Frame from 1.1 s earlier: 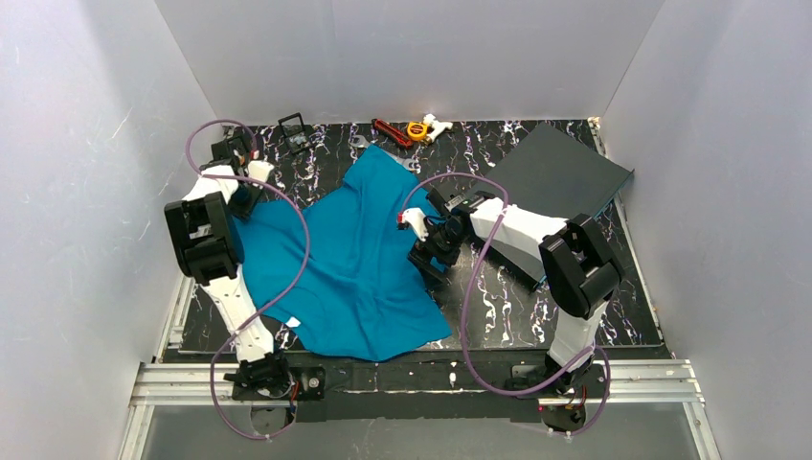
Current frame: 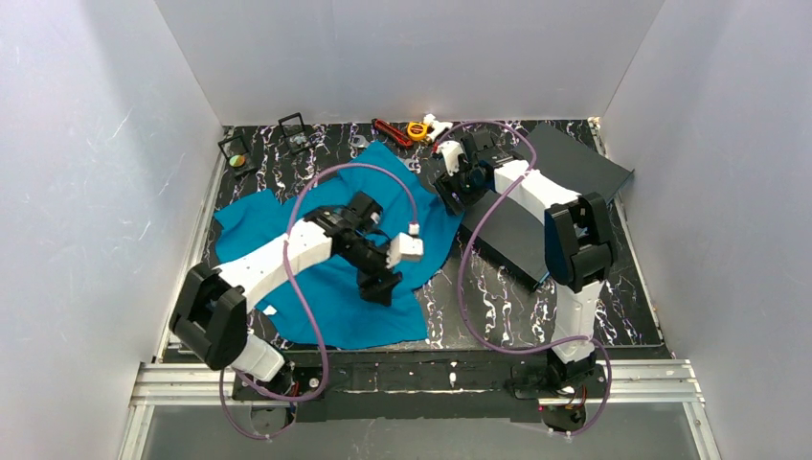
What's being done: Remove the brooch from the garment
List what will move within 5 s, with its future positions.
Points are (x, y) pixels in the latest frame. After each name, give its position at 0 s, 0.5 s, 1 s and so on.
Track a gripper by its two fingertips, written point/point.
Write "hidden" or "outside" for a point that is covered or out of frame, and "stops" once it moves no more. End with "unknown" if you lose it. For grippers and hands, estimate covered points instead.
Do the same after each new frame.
robot's left gripper: (392, 283)/(391, 302) (399, 290)/(398, 310) (402, 301)/(400, 319) (397, 330)/(397, 330) (392, 349)/(392, 349) (400, 327)/(394, 346) (351, 174)/(363, 187) (349, 164)/(357, 172) (351, 153)/(357, 161) (349, 141)/(355, 149) (343, 133)/(362, 153)
robot's right gripper: (447, 211)/(466, 196) (452, 207)/(462, 199) (456, 205)/(457, 204) (461, 202)/(461, 202) (475, 195)/(475, 195) (479, 192)/(479, 192) (479, 192)/(479, 192) (479, 192)/(479, 192) (481, 191)/(481, 191) (486, 182)/(486, 182) (474, 185)/(496, 168)

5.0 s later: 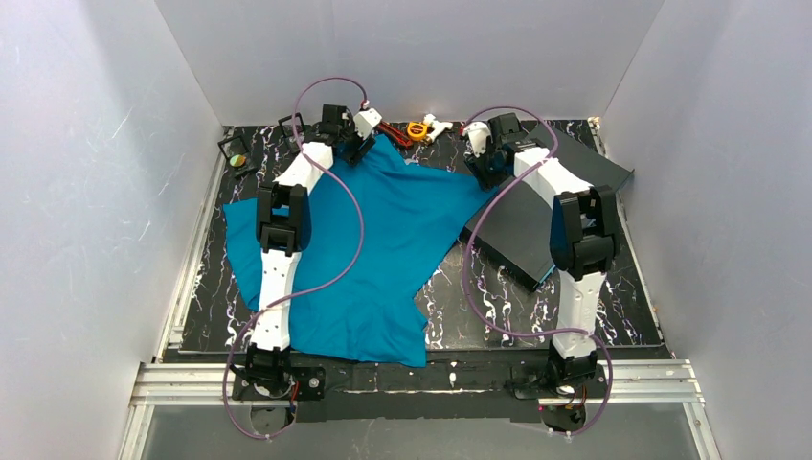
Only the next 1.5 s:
robot's left gripper: (348, 140)/(360, 154) (332, 112)/(358, 132) (280, 179)/(307, 186) (276, 251)/(304, 257)
robot's right gripper: (480, 186)/(493, 176) (472, 164)/(499, 143) (485, 203)/(513, 183) (497, 246)/(526, 230)

